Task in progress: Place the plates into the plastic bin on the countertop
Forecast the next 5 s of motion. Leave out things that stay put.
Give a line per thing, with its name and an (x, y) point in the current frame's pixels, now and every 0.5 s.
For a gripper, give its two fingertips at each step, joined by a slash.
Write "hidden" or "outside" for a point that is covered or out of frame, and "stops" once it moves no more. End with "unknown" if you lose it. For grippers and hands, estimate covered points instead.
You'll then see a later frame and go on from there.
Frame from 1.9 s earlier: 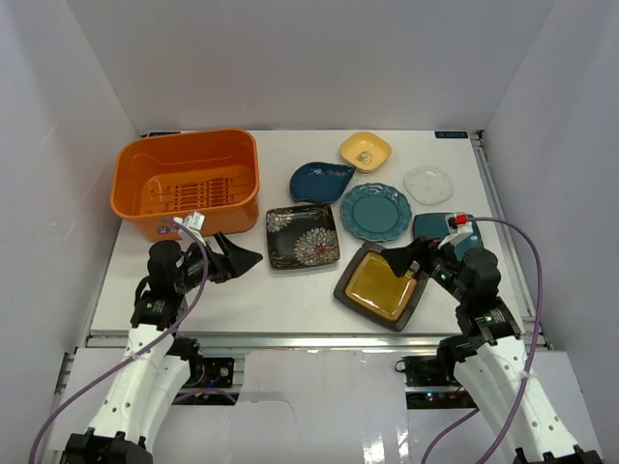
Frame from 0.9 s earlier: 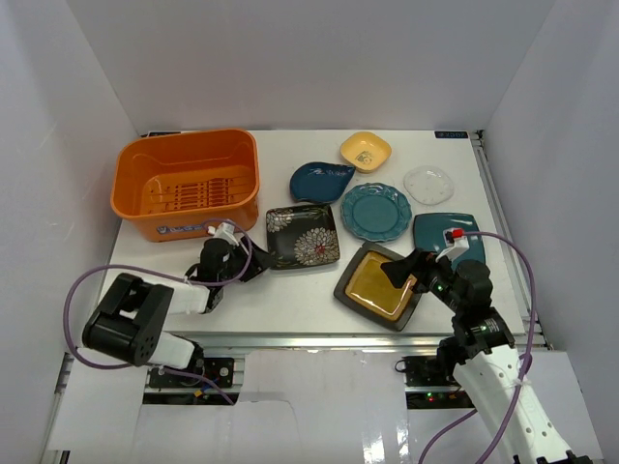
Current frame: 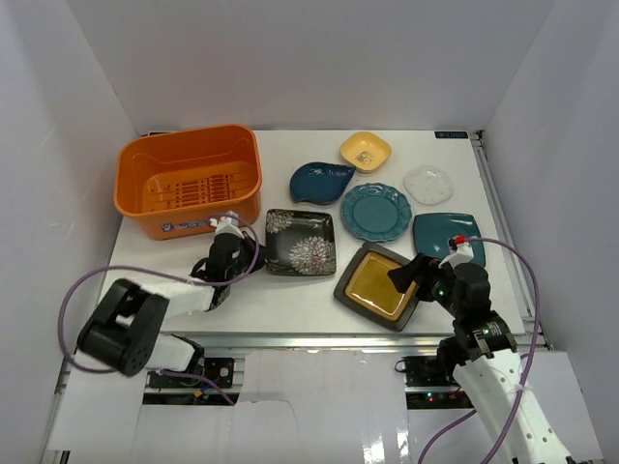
black floral square plate: (301, 243) (307, 186) (230, 153) (199, 172) (199, 183) (203, 186) stops
amber square plate with dark rim: (381, 286) (381, 286) (381, 286) (376, 285) (369, 284) (363, 284) (348, 252) (329, 225) (308, 216) (278, 164) (196, 155)
robot's left gripper: (272, 250)/(272, 250) (274, 209)/(274, 209) (195, 151)/(195, 151) (167, 187)/(167, 187) (173, 194)/(179, 188) (166, 185)/(186, 163) (200, 169)/(220, 165) (260, 241)/(269, 234) (288, 234)/(289, 233) (263, 186)/(263, 186) (171, 164)/(171, 163)
robot's right gripper: (389, 272)/(413, 277) (408, 280)/(433, 297) (399, 277)/(419, 294) (395, 277)/(411, 291) (394, 287)/(400, 293) (394, 279)/(395, 280) (385, 255)/(386, 255) (365, 205)/(365, 206) (348, 212)/(349, 212) (354, 201)/(362, 206) (372, 219)/(388, 227)

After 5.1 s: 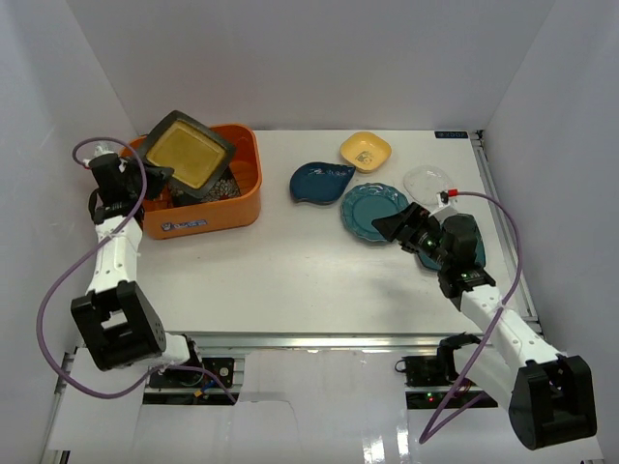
amber square plate with dark rim: (187, 155) (199, 178) (202, 185) stops
teal scalloped round plate: (376, 212) (376, 212) (376, 212) (376, 214) (379, 224) (355, 221) (341, 228) (340, 221) (233, 163) (193, 164) (194, 180)
robot's left gripper: (171, 170)/(172, 169) (179, 192)/(181, 188) (169, 194)/(182, 170) (189, 148)/(209, 136) (260, 199)/(277, 191) (304, 225)/(322, 221) (308, 226)/(323, 224) (314, 211)/(314, 211) (186, 151)/(187, 150) (172, 180)/(173, 179) (167, 194)/(178, 175)
robot's right gripper: (374, 221)/(390, 229) (377, 242)/(394, 256) (382, 234)/(391, 249) (386, 233)/(386, 235) (397, 240)/(397, 240) (382, 234)/(383, 234) (372, 236)/(372, 237) (367, 224)/(375, 233) (363, 227)/(376, 233) (349, 220)/(368, 229) (335, 190)/(352, 202)

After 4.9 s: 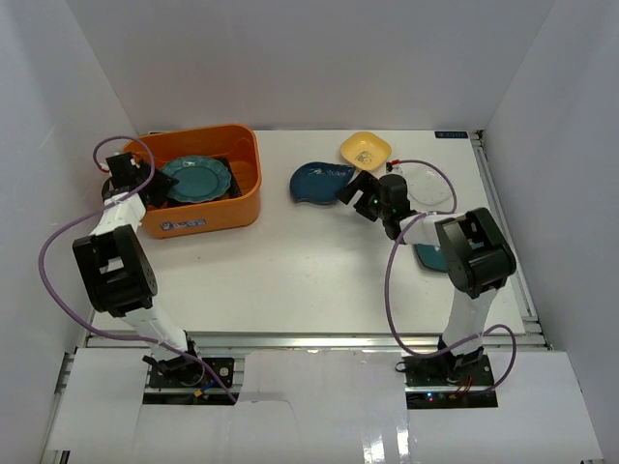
dark blue leaf-shaped plate: (321, 183) (322, 188) (324, 202) (323, 208) (313, 201) (204, 145) (200, 168) (199, 175) (196, 180) stops
teal square plate: (449, 241) (449, 241) (449, 241) (449, 241) (449, 241) (449, 241) (449, 241) (449, 241) (445, 239) (428, 235) (390, 228)
robot's left gripper: (170, 193)/(177, 180) (151, 165)/(168, 143) (201, 158)/(221, 144) (278, 200)/(302, 197) (298, 200)/(298, 200) (179, 155)/(179, 155) (173, 183)/(176, 179) (172, 175)/(186, 152) (218, 130)/(244, 120) (294, 206)/(317, 204) (315, 239)/(339, 236)
robot's right gripper: (337, 193)/(354, 204) (331, 186)/(342, 195) (343, 211)/(343, 211) (347, 200)/(348, 201) (336, 206)/(350, 210) (340, 213)/(357, 214) (359, 224)/(381, 227) (434, 220)/(459, 237) (477, 236)/(498, 259) (443, 238)/(456, 248) (410, 252)/(411, 253)

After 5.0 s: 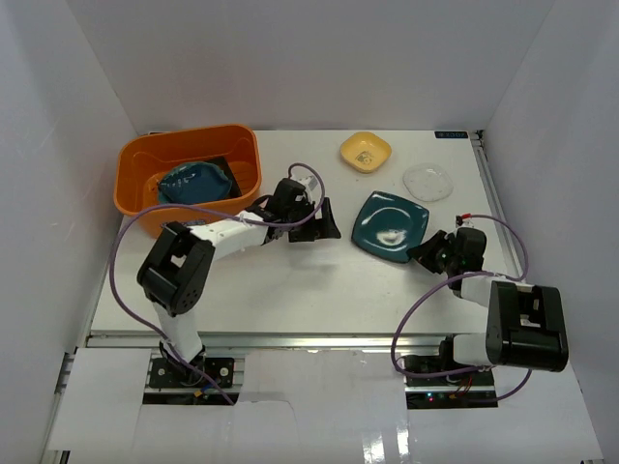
teal square plate: (391, 227) (364, 256) (355, 261) (351, 255) (298, 196) (224, 150) (205, 168) (215, 174) stops
small yellow dish: (366, 152) (366, 152) (366, 152) (366, 152) (366, 152) (366, 152) (366, 152) (366, 152) (366, 152) (362, 156) (352, 155)
robot's left gripper: (315, 239)/(339, 236) (327, 239)/(349, 235) (331, 245)/(344, 241) (329, 235)/(329, 235) (303, 205)/(303, 205) (175, 147)/(175, 147) (178, 175)/(178, 175) (162, 182)/(176, 159) (165, 162)/(189, 144) (216, 156)/(244, 146) (294, 167)/(319, 166)
robot's right gripper: (410, 252)/(411, 253) (391, 274)/(392, 275) (385, 272)/(385, 273) (382, 266)/(383, 268) (384, 227)/(392, 233) (386, 229)/(399, 235) (376, 235)/(391, 241) (369, 205)/(388, 217) (373, 160)/(390, 175) (375, 167)/(376, 168) (370, 150)/(370, 150)

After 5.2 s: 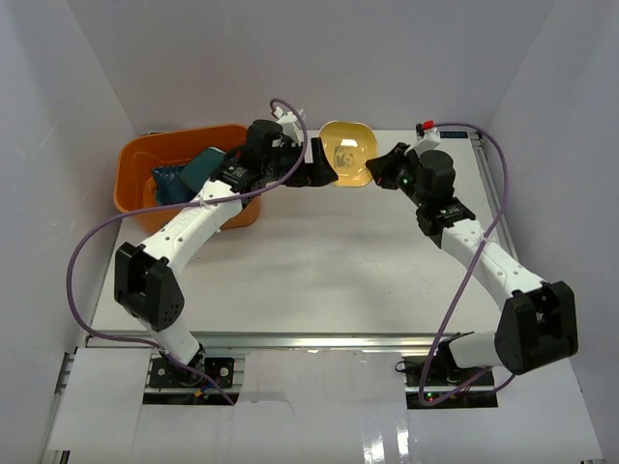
small yellow dish: (347, 154) (277, 155) (206, 156) (202, 166) (223, 167) (229, 167) hidden (229, 167) stops
clear glass plate: hidden hidden (427, 182) (425, 182) (415, 186) (356, 149) (309, 167) (233, 148) (191, 161) stops
robot's left gripper: (309, 176)/(335, 176) (313, 178)/(318, 178) (178, 163)/(181, 160) (169, 186)/(189, 166) (189, 161)/(214, 145) (247, 169)/(271, 162) (285, 178)/(294, 176) (246, 158)/(246, 158) (169, 174)/(190, 155) (181, 148)/(205, 135) (259, 193)/(277, 205)
robot's right gripper: (368, 161)/(369, 161) (352, 184)/(374, 187) (386, 189)/(409, 199) (431, 202)/(452, 222) (435, 194)/(437, 197) (389, 153)/(390, 153) (331, 165)/(332, 165) (329, 181)/(349, 180) (337, 202)/(358, 199) (357, 194)/(381, 190) (430, 185)/(462, 187)

